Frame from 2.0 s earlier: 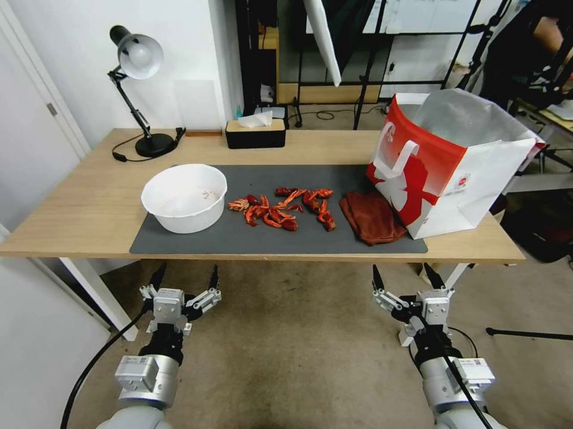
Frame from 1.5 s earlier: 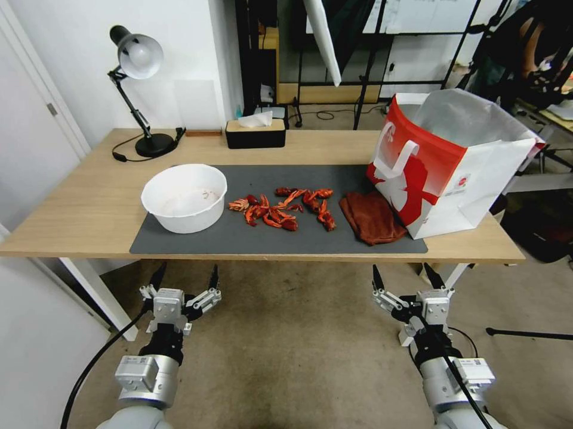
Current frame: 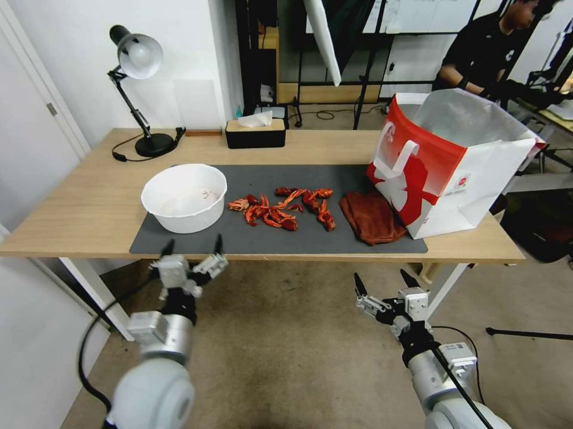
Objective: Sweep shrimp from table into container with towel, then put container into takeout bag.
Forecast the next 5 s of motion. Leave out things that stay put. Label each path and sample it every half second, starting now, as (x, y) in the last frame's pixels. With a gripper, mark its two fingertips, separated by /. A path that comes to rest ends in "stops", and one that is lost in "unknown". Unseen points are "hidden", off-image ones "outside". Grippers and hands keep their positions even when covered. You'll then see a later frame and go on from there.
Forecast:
white plastic container: (184, 198) (184, 198) (184, 198) (184, 198) (184, 198) (184, 197) (183, 193) (181, 190) (196, 201) (221, 223) (237, 276)
robot's left gripper: (175, 243)/(220, 238) (155, 199)/(197, 202) (170, 168)/(202, 197) (173, 189)/(182, 229) (168, 196)/(170, 235) (177, 203)/(170, 240) (180, 213)/(172, 237) (177, 223)/(176, 228) (173, 226)/(173, 226) (203, 250)/(202, 250) (211, 315)/(211, 315)
robot's right gripper: (402, 271)/(357, 275) (396, 271)/(353, 275) (396, 273)/(353, 277) (390, 272)/(348, 278) (388, 274)/(346, 280) (387, 276)/(345, 282) (386, 279)/(345, 286) stops

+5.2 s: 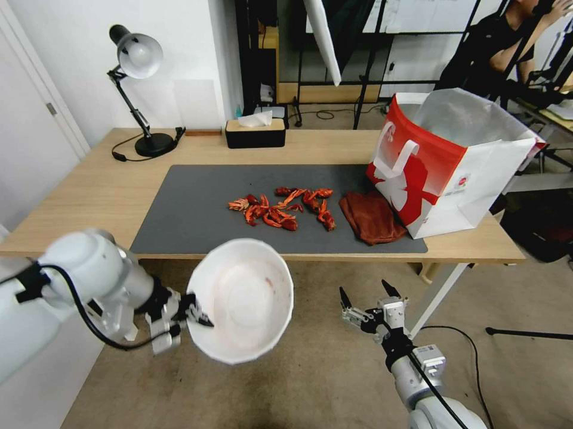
white plastic container: (240, 300) (240, 346) (239, 310) (241, 292) (249, 294) (259, 293) (267, 296) (269, 299) (272, 300) stops
robot's left gripper: (210, 336)/(209, 336) (205, 360)/(205, 360) (211, 330)/(211, 331) (214, 319)/(214, 319) (220, 321)/(220, 321) (230, 317)/(230, 318) (239, 318)/(239, 318) (240, 321)/(239, 322) (244, 322)/(244, 322) stops
robot's right gripper: (383, 281)/(342, 288) (385, 280)/(344, 287) (397, 256)/(353, 262) (401, 227)/(356, 233) (391, 210)/(350, 217) (382, 200)/(345, 207) (396, 207)/(359, 208) (401, 217)/(364, 216) (399, 221)/(368, 220) (388, 224)/(378, 224) (385, 221)/(383, 221)

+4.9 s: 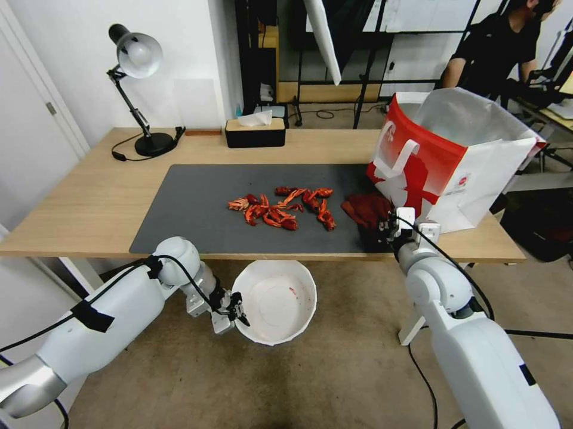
white plastic container: (274, 300) (289, 302) (305, 301) (304, 300) (298, 298) (295, 295) (294, 292) (294, 288) (295, 287) (292, 285) (289, 285)
reddish-brown towel: (370, 212) (369, 189) (368, 176) (354, 176) (340, 181) (330, 188) (326, 196) (320, 204) (315, 212) (312, 218) (309, 223)
red shrimp: (281, 220) (281, 220) (281, 220) (281, 220) (281, 220) (281, 220) (282, 221) (281, 226) (278, 231) (274, 236) (269, 239)
red shrimp: (315, 198) (315, 198) (315, 198) (315, 198) (314, 198) (308, 204) (303, 212) (299, 220) (295, 228) (290, 234) (285, 238)
red shrimp: (326, 217) (326, 217) (326, 217) (326, 217) (326, 217) (326, 217) (325, 219) (320, 226) (316, 236) (313, 243) (303, 260)
robot's left gripper: (246, 323)/(246, 323) (252, 325)/(251, 325) (278, 321)/(277, 321) (275, 319)/(275, 319) (268, 319)/(268, 319) (266, 318)/(266, 318) (267, 314)/(266, 314) (267, 312)/(267, 312) (268, 311)/(268, 311) (265, 309)/(265, 309) (262, 309)/(262, 309)
robot's right gripper: (385, 222)/(383, 222) (381, 195)/(379, 195) (386, 167)/(384, 168) (366, 172)/(364, 173) (351, 177)/(349, 178) (340, 188)/(339, 188) (336, 197)/(335, 198) (331, 205)/(330, 205) (327, 218)/(326, 219) (324, 226)/(322, 227) (321, 229)/(320, 230)

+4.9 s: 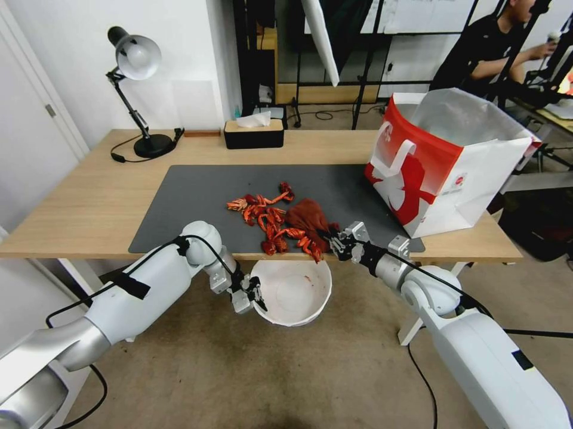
white plastic container: (290, 285) (286, 285) (280, 284) (276, 284) stops
reddish-brown towel: (310, 223) (306, 225) (303, 229) (301, 232) (301, 236) (299, 243) (295, 245) (291, 253) (291, 262) (297, 237) (306, 203)
red shrimp: (270, 239) (265, 240) (263, 241) (265, 243) (270, 248) (263, 307) stops
red shrimp: (286, 238) (281, 240) (280, 242) (282, 246) (290, 254) (286, 304) (285, 307) stops
red shrimp: (311, 248) (271, 307) (263, 306) (260, 306) (263, 307) (258, 298) stops
robot's left gripper: (263, 310)/(263, 310) (260, 310)/(260, 310) (256, 309)/(256, 309) (248, 311)/(248, 311) stops
robot's right gripper: (322, 229)/(320, 230) (318, 230)/(316, 231) (314, 233)/(313, 234) (312, 236)/(311, 237) (314, 239)/(313, 240) (313, 245)/(312, 247) (310, 246)/(309, 248) (307, 254)/(305, 256) (306, 266)/(305, 268) (311, 234)/(310, 236) (325, 193)/(324, 194)

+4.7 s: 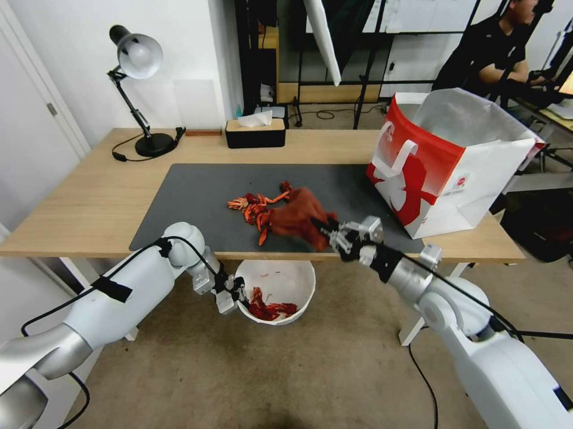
white plastic container: (275, 283) (274, 282) (272, 282) (270, 283) (268, 283) (266, 283) (265, 283) (260, 281) (257, 279) stops
reddish-brown towel: (301, 217) (310, 193) (313, 182) (313, 180) (312, 180) (311, 181) (308, 179) (301, 183) (285, 194) (275, 204) (271, 214)
red shrimp: (254, 209) (256, 209) (255, 209) (253, 208) (252, 208) (253, 208) (253, 208) (253, 208) (251, 209) (244, 214) (239, 218)
red shrimp: (261, 309) (260, 308) (258, 308) (255, 310) (252, 310) (251, 309) (249, 309) (245, 307) (242, 304) stops
red shrimp: (284, 192) (286, 192) (285, 192) (283, 191) (282, 191) (283, 191) (283, 191) (282, 192) (270, 202) (261, 216) (257, 229)
red shrimp: (284, 308) (282, 307) (279, 308) (276, 310) (273, 311) (272, 310) (270, 309) (267, 307) (264, 304) stops
red shrimp: (257, 299) (255, 297) (253, 297) (250, 299) (247, 298) (245, 296) (244, 296) (240, 294) (238, 291) stops
robot's left gripper: (249, 309)/(249, 309) (248, 308)/(248, 308) (246, 307)/(246, 307) (243, 307)/(243, 307) (238, 307)/(238, 307) (239, 304)/(239, 304) (235, 304)/(235, 304) (232, 302)/(232, 302) (230, 300)/(229, 300) (227, 299)/(227, 299) (225, 298)/(225, 298)
robot's right gripper: (319, 215)/(318, 216) (326, 187)/(324, 187) (327, 177)/(326, 177) (326, 171)/(324, 171) (324, 179)/(323, 180) (322, 180)/(320, 180) (320, 174)/(319, 174) (309, 183)/(308, 184) (293, 197)/(292, 197) (286, 207)/(285, 208) (284, 219)/(283, 220)

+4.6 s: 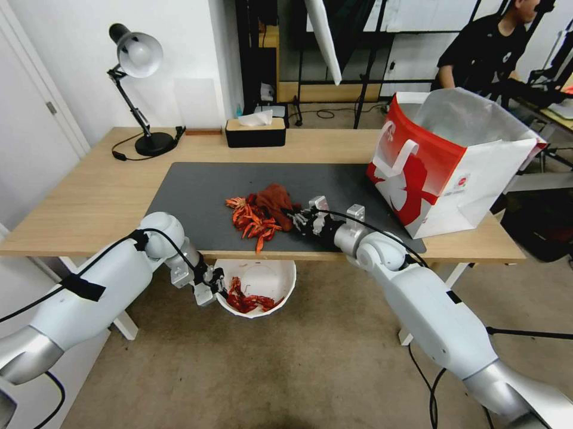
white plastic container: (254, 278) (253, 278) (252, 277) (251, 277) (250, 277) (249, 277) (247, 277) (245, 279) (241, 279) (236, 278) (232, 277)
reddish-brown towel: (273, 206) (271, 217) (268, 228) (266, 239) (262, 245) (259, 251) (255, 256) (251, 252) (249, 224) (248, 190) (248, 176)
red shrimp: (243, 215) (238, 219) (233, 222) (228, 225) stops
red shrimp: (239, 303) (238, 302) (237, 302) (236, 301) (235, 301) (234, 301) (233, 302) (231, 303) (226, 303) (221, 302) (217, 301)
red shrimp: (259, 219) (257, 231) (255, 244) (253, 256) (252, 268) (250, 279) (248, 288) (246, 291) (242, 290) (237, 288) (233, 287)
red shrimp: (261, 302) (260, 302) (259, 302) (258, 301) (257, 301) (256, 301) (255, 302) (252, 303) (248, 303) (244, 302) (240, 302)
red shrimp: (235, 290) (233, 289) (232, 289) (231, 289) (229, 289) (228, 289) (226, 289) (223, 291) (219, 291) (215, 290) (210, 290)
robot's left gripper: (227, 298)/(227, 299) (225, 298)/(225, 298) (225, 297)/(225, 297) (224, 298)/(224, 298) (224, 298)/(224, 298) (224, 298)/(224, 298) (222, 298)/(222, 298) (219, 301)/(219, 301) (214, 302)/(213, 302) (210, 301)/(210, 301) (205, 301)/(204, 301)
robot's right gripper: (285, 210)/(284, 211) (284, 221)/(283, 221) (279, 234)/(278, 235) (280, 245)/(279, 246) (277, 251)/(276, 252) (275, 257)/(273, 259) (272, 260)/(271, 262) (265, 261)/(264, 263) (270, 198)/(269, 199) (260, 175)/(258, 176) (257, 167)/(256, 168)

